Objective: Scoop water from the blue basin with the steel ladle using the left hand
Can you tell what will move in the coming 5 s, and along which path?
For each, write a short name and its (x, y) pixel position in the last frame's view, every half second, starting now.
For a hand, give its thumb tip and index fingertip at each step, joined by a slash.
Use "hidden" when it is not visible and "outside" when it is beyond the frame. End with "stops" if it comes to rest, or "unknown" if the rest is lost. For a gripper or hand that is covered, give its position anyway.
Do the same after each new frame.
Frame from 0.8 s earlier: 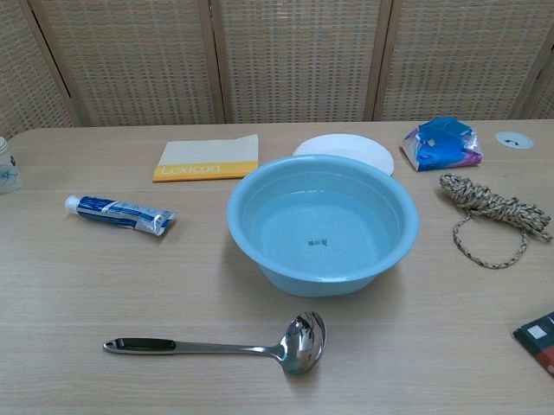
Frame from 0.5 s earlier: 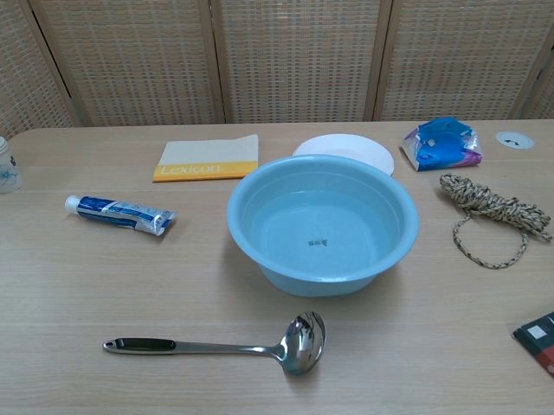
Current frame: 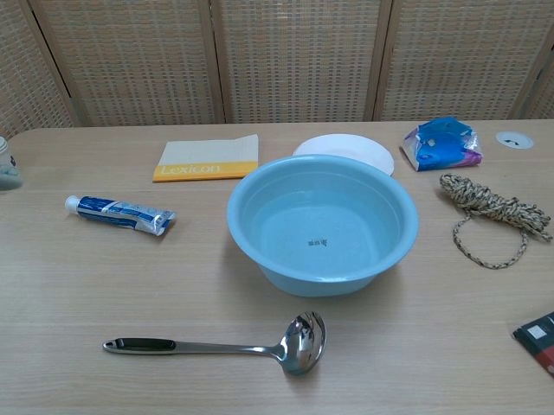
steel ladle with black handle: (232, 346) (232, 346) (232, 346) (232, 346) (232, 346) (232, 346) (232, 358) (217, 332) (201, 290) (218, 217) (257, 185)
left robot hand: outside (62, 367)/(105, 312) (149, 356)/(172, 329) (150, 354)/(171, 330) (159, 356)/(175, 339) (163, 356)/(176, 340) (166, 355)/(176, 341) (150, 319)/(160, 307) (128, 265)/(141, 254) (144, 193)/(155, 183) (196, 165)/(205, 158)

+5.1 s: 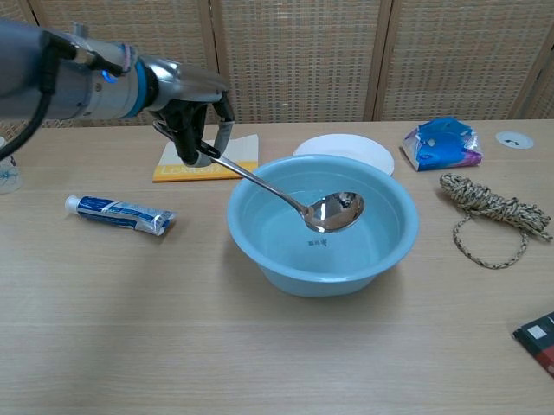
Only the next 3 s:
steel ladle with black handle: (266, 181) (297, 201) (294, 212) (295, 214) (294, 191) (285, 164) (272, 144)
left robot hand: (208, 162)/(216, 155) (249, 181)/(259, 172) (247, 188)/(257, 179) (248, 192)/(259, 182) (248, 168)/(257, 160) (238, 137)/(247, 130) (226, 113)/(235, 105)

